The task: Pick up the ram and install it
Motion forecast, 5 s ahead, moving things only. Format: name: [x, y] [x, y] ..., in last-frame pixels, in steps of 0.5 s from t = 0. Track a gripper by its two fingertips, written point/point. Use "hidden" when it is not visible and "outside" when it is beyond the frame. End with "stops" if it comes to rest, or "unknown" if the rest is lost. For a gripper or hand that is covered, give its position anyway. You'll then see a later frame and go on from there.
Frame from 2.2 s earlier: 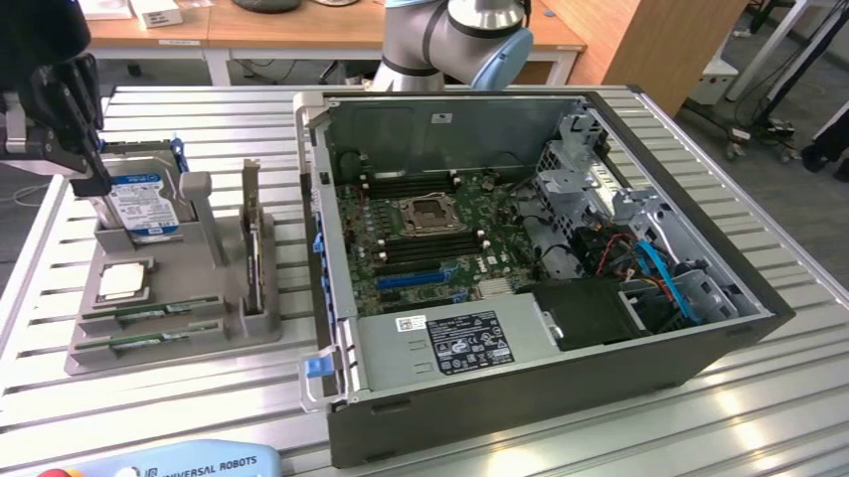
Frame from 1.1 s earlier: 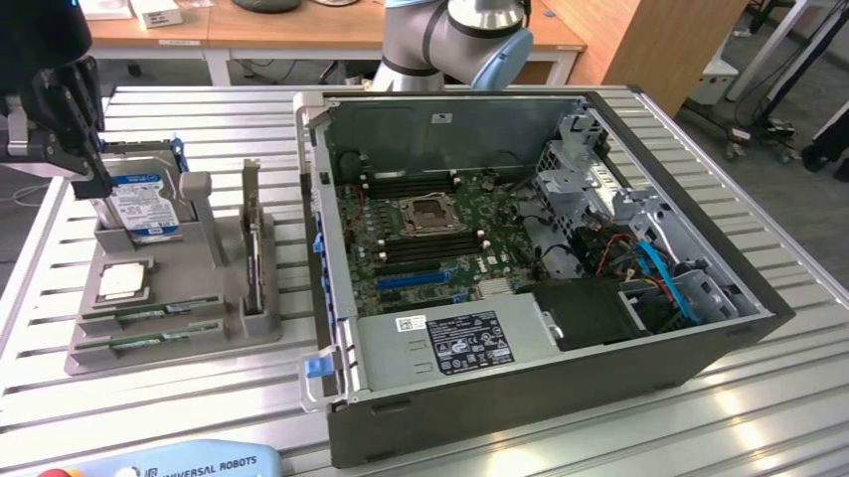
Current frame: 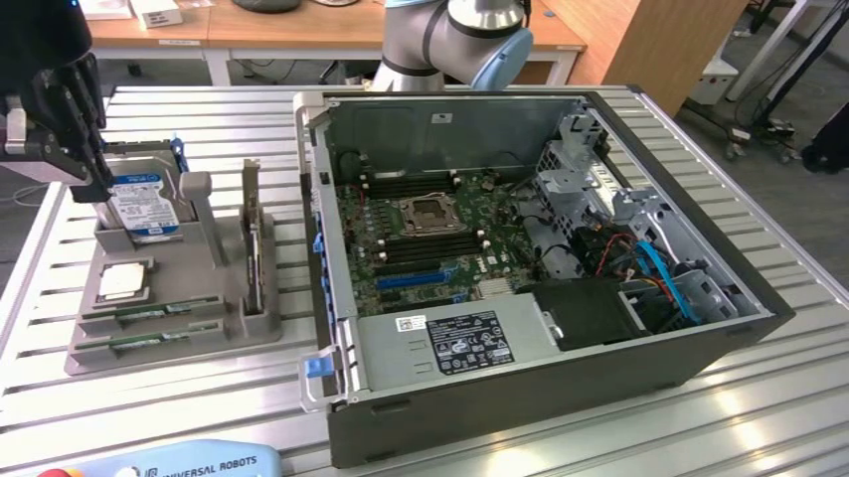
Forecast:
black two-finger robot gripper: [92, 201]/[97, 192] [91, 202]/[96, 193] [91, 203]/[96, 194] [90, 204]/[96, 195] [90, 206]/[96, 196] [90, 207]/[96, 198] [90, 209]/[96, 199] [91, 211]/[97, 202] [93, 214]/[98, 204] [95, 216]/[100, 207] [97, 219]/[102, 210]

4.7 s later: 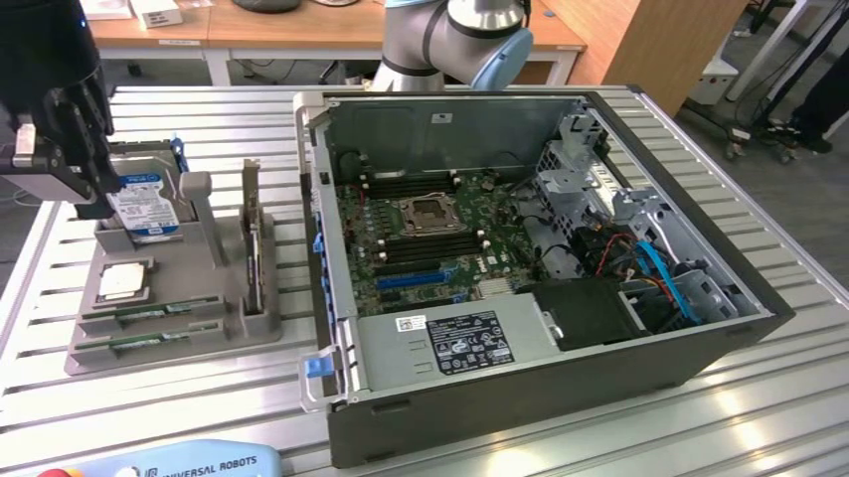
black two-finger robot gripper: [96, 217]/[101, 208] [98, 221]/[103, 211] [100, 225]/[106, 216] [103, 229]/[108, 220] [106, 233]/[111, 223] [108, 236]/[113, 227] [109, 237]/[114, 228] [107, 242]/[112, 232] [105, 247]/[110, 237] [103, 252]/[109, 242] [103, 255]/[108, 245]

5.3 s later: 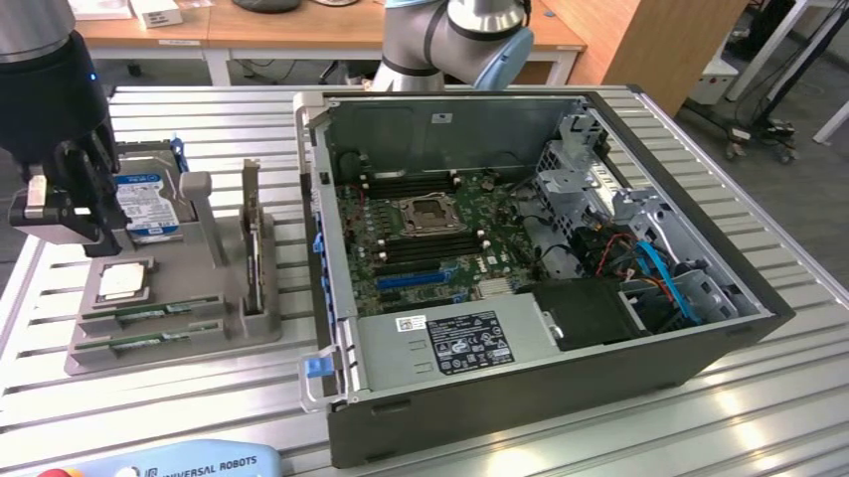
black two-finger robot gripper: [102, 256]/[107, 246] [102, 256]/[107, 246] [104, 259]/[110, 250] [109, 266]/[115, 257] [113, 271]/[118, 262] [115, 275]/[121, 265] [117, 278]/[123, 268] [119, 280]/[125, 271] [121, 283]/[127, 274] stops

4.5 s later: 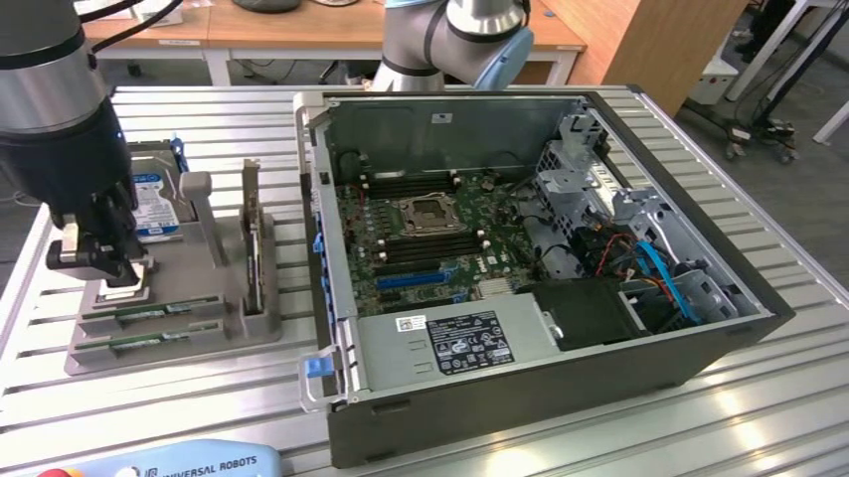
black two-finger robot gripper: [123, 286]/[129, 277] [124, 288]/[130, 279] [125, 289]/[130, 280] [126, 290]/[131, 281] [125, 292]/[130, 283] [124, 295]/[130, 286] [123, 298]/[129, 289] stops

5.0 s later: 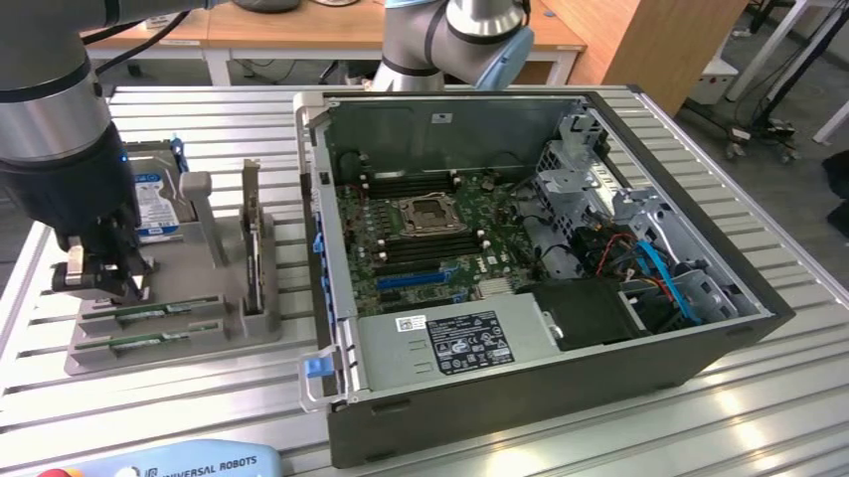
black two-finger robot gripper: [126, 303]/[131, 294] [128, 307]/[134, 297] [131, 309]/[136, 300] [131, 311]/[137, 301] [131, 312]/[136, 303] [130, 316]/[136, 307] [130, 319]/[136, 310] [131, 322]/[136, 312] [132, 324]/[137, 315] [135, 328]/[140, 319] [138, 332]/[143, 323]

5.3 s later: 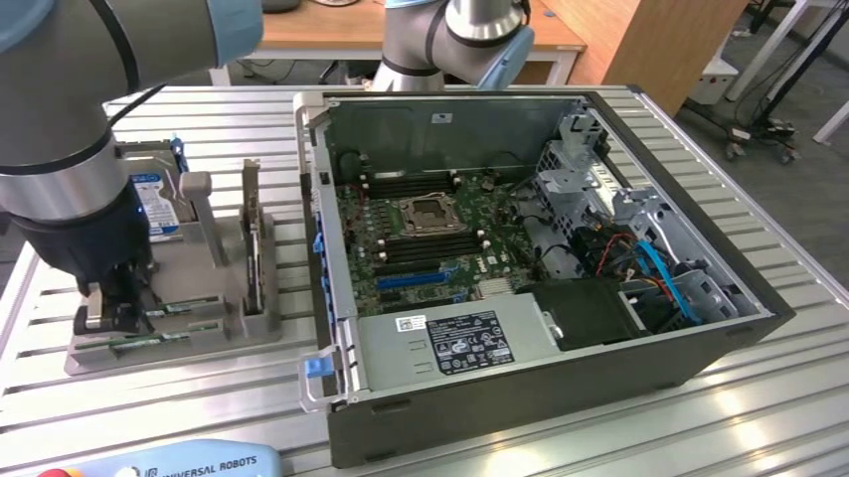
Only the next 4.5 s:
black two-finger robot gripper: [139, 335]/[145, 326] [143, 339]/[147, 329] [145, 341]/[149, 332] [146, 343]/[150, 334] [147, 345]/[151, 336] [148, 346]/[152, 337] [151, 347]/[155, 338] [156, 346]/[160, 337] stops

